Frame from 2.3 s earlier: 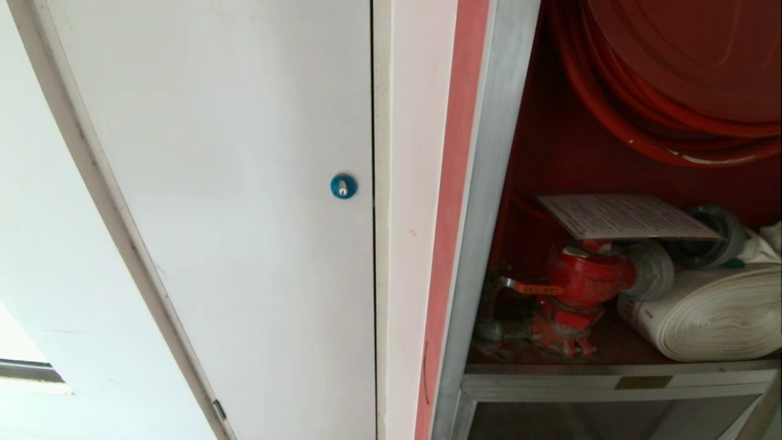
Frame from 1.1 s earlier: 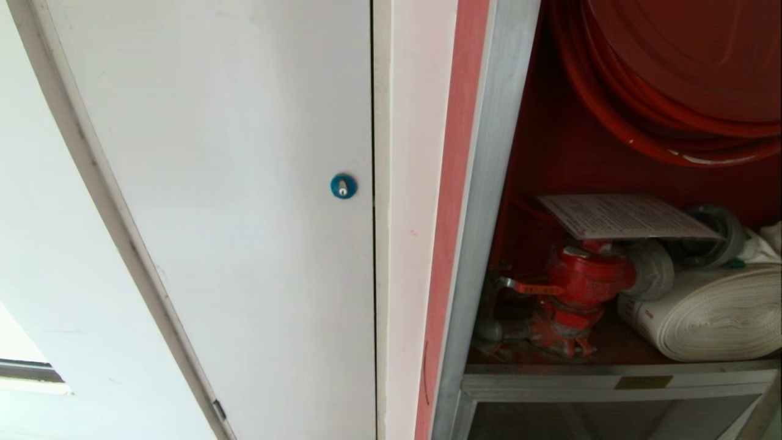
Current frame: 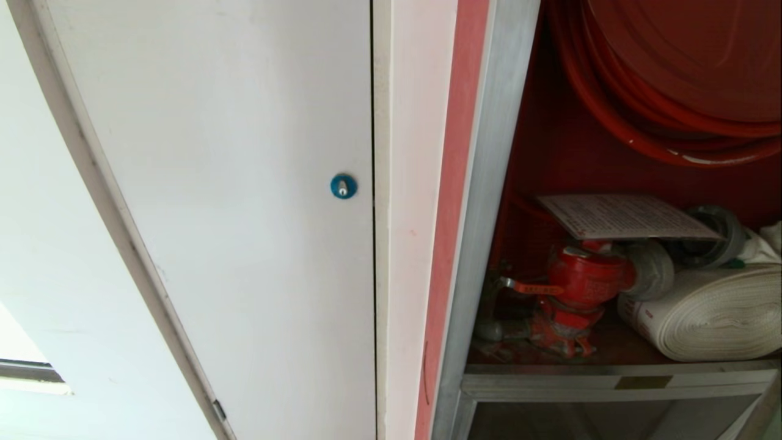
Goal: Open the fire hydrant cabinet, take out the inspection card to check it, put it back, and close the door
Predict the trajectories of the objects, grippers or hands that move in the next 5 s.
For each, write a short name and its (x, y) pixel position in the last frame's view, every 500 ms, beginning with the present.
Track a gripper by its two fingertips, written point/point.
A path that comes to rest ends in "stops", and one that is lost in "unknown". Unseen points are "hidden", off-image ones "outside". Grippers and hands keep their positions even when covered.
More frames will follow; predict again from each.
glass cabinet door with metal frame: hidden hidden (715, 293) (686, 231) (650, 171) (631, 150) (620, 140) (615, 134) stops

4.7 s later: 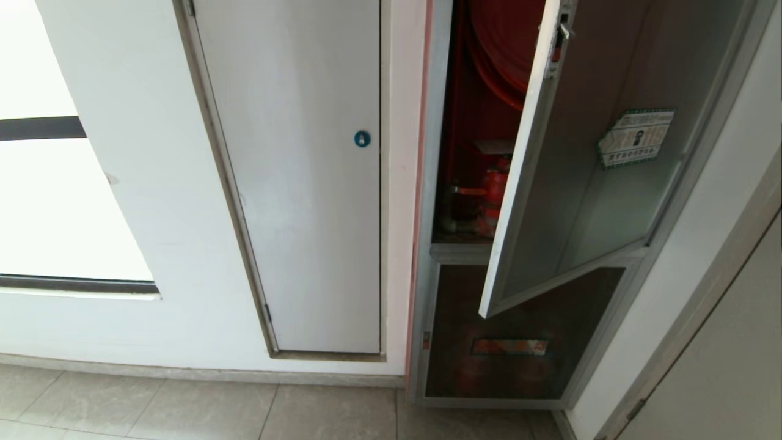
black robot gripper: outside outside (684, 270)/(690, 259) (574, 212)/(579, 203) (488, 164)/(493, 155) (480, 151)/(487, 144) (481, 149)/(488, 143) (482, 146)/(489, 141) (484, 139)/(491, 134) (486, 136)/(494, 131) (492, 136)/(500, 131)

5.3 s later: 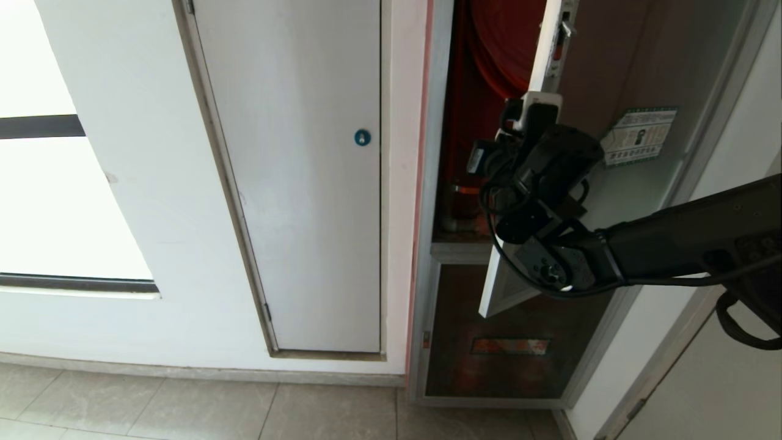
glass cabinet door with metal frame: (615, 134) (621, 137) (631, 141) (641, 145) (649, 148) (657, 151) (669, 158) (684, 167) (703, 183) (720, 202) (729, 213)
black robot gripper: (497, 134)/(505, 130) (509, 135)/(517, 131) (523, 138)/(530, 134) (541, 136)/(548, 132) (555, 133)/(562, 129) (570, 131)/(577, 128) (598, 133)/(606, 129) (636, 136)/(644, 133) (687, 159)/(695, 155) (740, 192)/(747, 185) outside

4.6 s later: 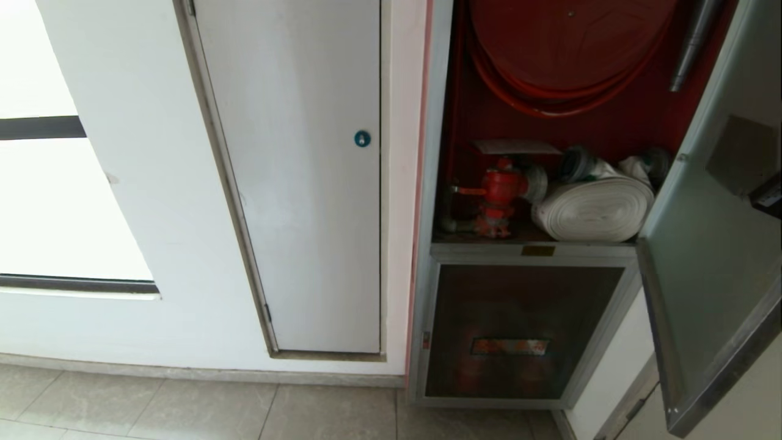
glass cabinet door with metal frame: (723, 205) (730, 214) (732, 204) (733, 195) stops

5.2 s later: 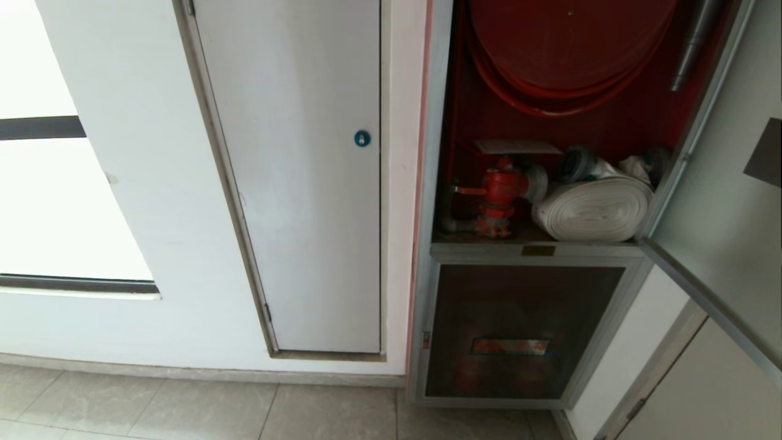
glass cabinet door with metal frame: (733, 189) (733, 189) (733, 189) (733, 189) (733, 189) (733, 189) (733, 192) (746, 228) (761, 264) (775, 314) hidden

